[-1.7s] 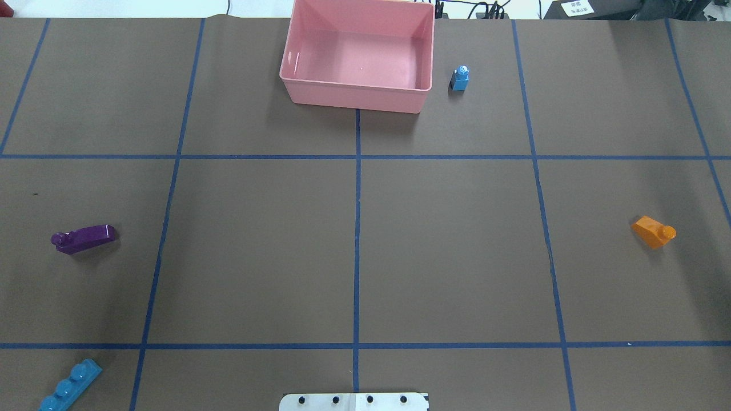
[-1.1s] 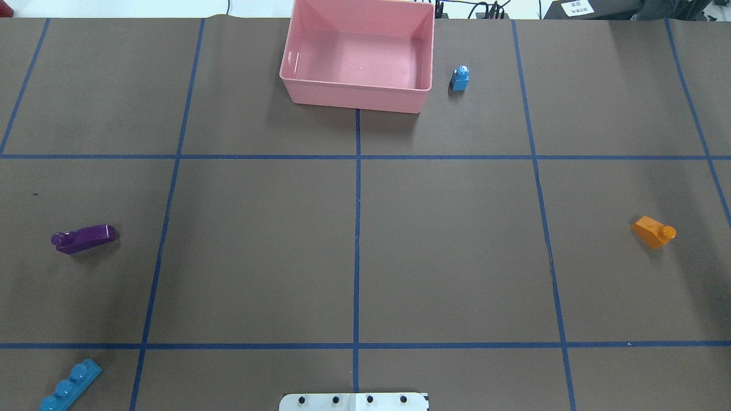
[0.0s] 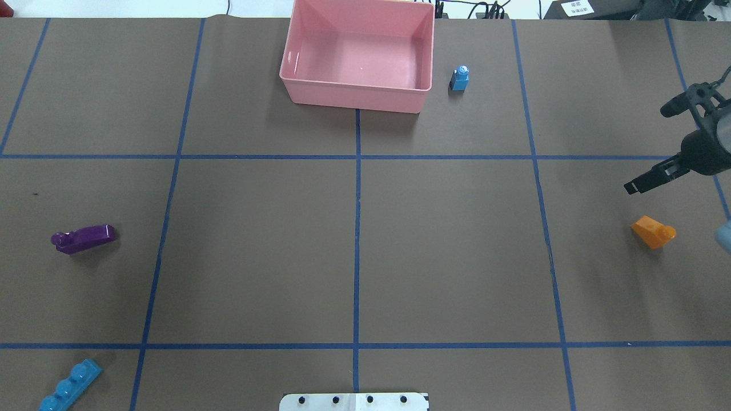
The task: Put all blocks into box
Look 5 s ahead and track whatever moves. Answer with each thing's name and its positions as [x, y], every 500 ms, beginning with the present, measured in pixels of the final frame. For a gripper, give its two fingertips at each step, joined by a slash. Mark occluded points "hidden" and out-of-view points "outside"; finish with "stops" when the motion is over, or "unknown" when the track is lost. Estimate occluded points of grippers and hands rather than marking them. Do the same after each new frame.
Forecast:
orange block: [653, 232] [653, 232] [653, 232] [652, 232] [664, 219] [664, 184] [659, 142] [616, 87] [559, 48] [494, 24] [443, 10]
robot's left gripper: outside outside outside outside outside outside outside/[1, 196] [26, 205]/[39, 243] [51, 219]/[61, 257] [60, 216]/[70, 252] [60, 221]/[70, 256]
robot's right gripper: [628, 189]/[660, 172] [633, 214]/[663, 196] [639, 232]/[668, 213] [638, 243]/[663, 227] [651, 235]/[662, 228] [671, 198]/[683, 192] [645, 152]/[658, 148] [597, 97]/[611, 97] [548, 51]/[563, 56] [470, 33]/[486, 37] [428, 10]/[444, 13]

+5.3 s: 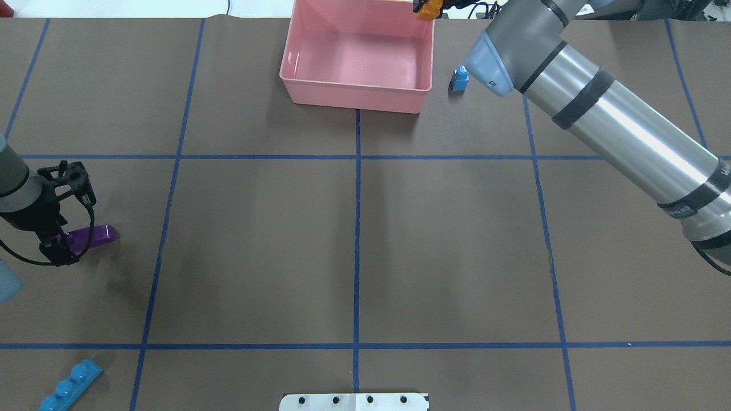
orange block: [429, 7] [414, 11] [402, 17] [392, 41] [391, 67] [395, 78] stops
purple block: [85, 239] [85, 239] [87, 239] [90, 239] [96, 229] [107, 206] [144, 146] [198, 79] [263, 17] [311, 1] [337, 0]
robot's left gripper: [63, 226]/[73, 261] [67, 228]/[77, 262] [73, 230]/[80, 258] [78, 237]/[82, 250] [79, 235]/[82, 248] [94, 206]/[102, 217] [134, 152]/[146, 158] [190, 87]/[205, 89] [260, 10]/[277, 8] outside outside
robot's right gripper: [416, 9]/[433, 12] [402, 19]/[418, 21] [391, 23]/[406, 24] [384, 30]/[399, 31] [372, 26]/[410, 30] [373, 19]/[415, 22] [420, 23]/[465, 21] [474, 30]/[517, 18] [491, 39]/[529, 24] [483, 51]/[516, 35] [456, 66]/[487, 49]

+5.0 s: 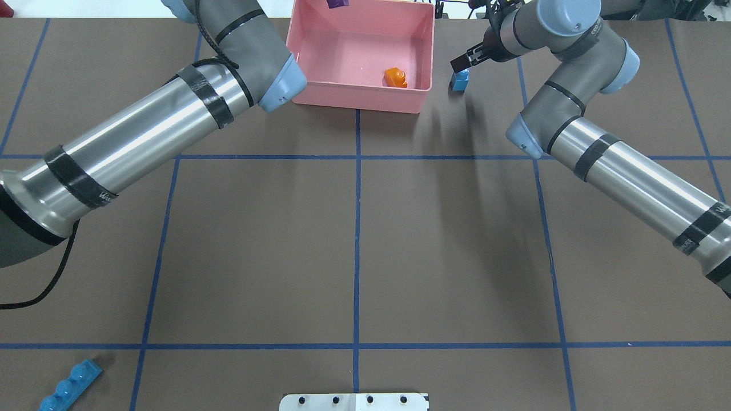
purple block: [337, 0] [342, 11] [344, 33] [347, 56] stops
small blue block: [459, 79] [459, 79] [459, 79] [459, 79] [459, 79] [462, 69] [466, 55] [450, 42] [427, 30] [391, 33] [380, 45]
robot's left gripper: outside [335, 4]/[350, 1] [335, 20]/[351, 18] [330, 16]/[368, 12] outside outside [253, 13]/[307, 14] [153, 92]/[206, 101] [70, 159]/[118, 180] [13, 211]/[55, 239] [16, 278]/[54, 304]
robot's right gripper: [456, 66]/[487, 49] [451, 72]/[482, 55] [451, 74]/[482, 58] [446, 74]/[477, 58] [447, 76]/[477, 61] [454, 74]/[467, 69] [457, 55]/[469, 50] [464, 17]/[477, 13] [430, 13]/[445, 10] [381, 27]/[395, 24] [365, 19]/[392, 13]

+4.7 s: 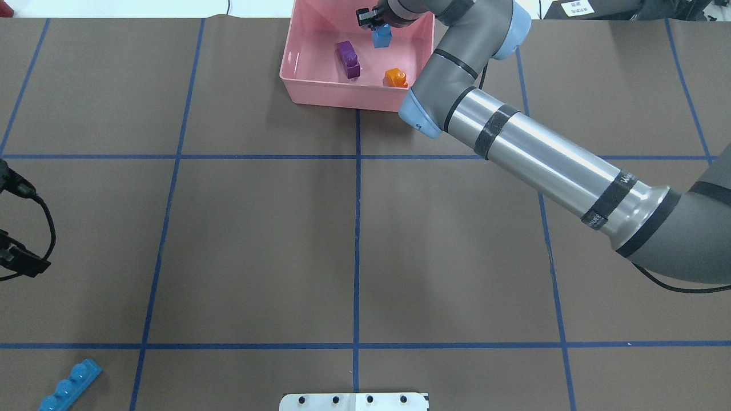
small blue block: [382, 35] [378, 53] [376, 65] stops
long blue block: [70, 387] [70, 387] [70, 387] [70, 387] [70, 387] [74, 389] [78, 390] [82, 381] [93, 339] [124, 296] [157, 261]
robot's left gripper: [6, 236]/[45, 264] [22, 309]/[58, 336] [17, 354]/[52, 382] [30, 377]/[65, 405] [47, 381]/[79, 407] [60, 387]/[84, 407] [67, 395]/[80, 405] [75, 380]/[90, 389] [91, 336]/[106, 342] [126, 291]/[140, 297] [155, 256]/[170, 260]
robot's right gripper: [374, 26]/[389, 22] [357, 11]/[397, 4] [360, 2]/outside [428, 14]/[472, 10] [550, 37]/[592, 27] [611, 41]/[652, 30] [652, 62]/[691, 48] [698, 129]/outside outside outside outside

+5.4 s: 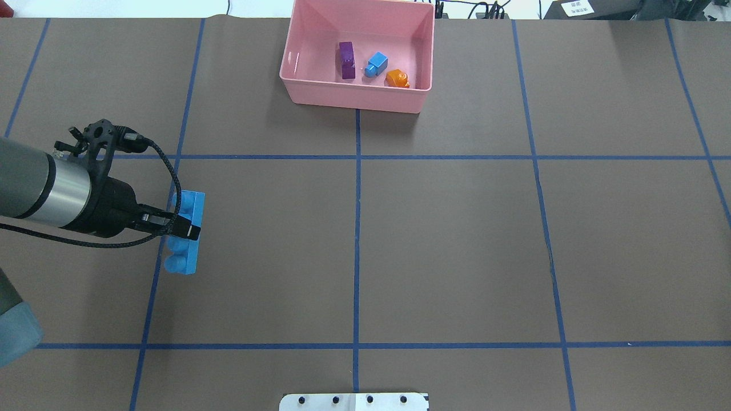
long blue block: [185, 232] [195, 216] [216, 196] [264, 156] [322, 108] [361, 55] [353, 55] [338, 66] [327, 82] stops
robot's left gripper: [182, 231]/[197, 234] [192, 214]/[207, 217] [209, 199]/[224, 202] [258, 153]/[274, 154] [316, 110]/[333, 108] [355, 63]/[371, 59] [345, 23]/[360, 17] [327, 31]/[357, 17] [326, 29]/[364, 9] [287, 38]/[328, 19] [197, 60]/[241, 52]

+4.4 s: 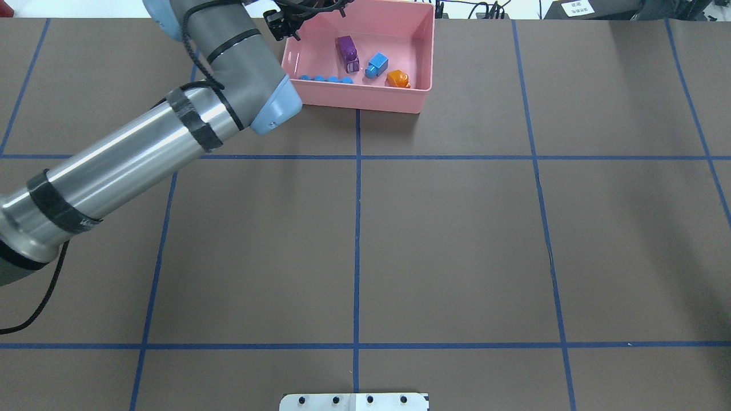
green block: hidden hidden hidden [530, 5] [443, 7] [401, 17] [398, 51] stops
robot's left gripper: [297, 35]/[339, 15] [207, 56]/[250, 47] [147, 76]/[193, 76] [106, 89]/[153, 94] [92, 98]/[139, 104] [73, 103]/[121, 109] [16, 109]/[66, 123] outside/[1, 118] outside outside outside
robot's right gripper: outside outside outside outside outside [390, 3]/[406, 4] outside outside [552, 3]/[596, 1] [653, 66]/[697, 65] [709, 111]/outside

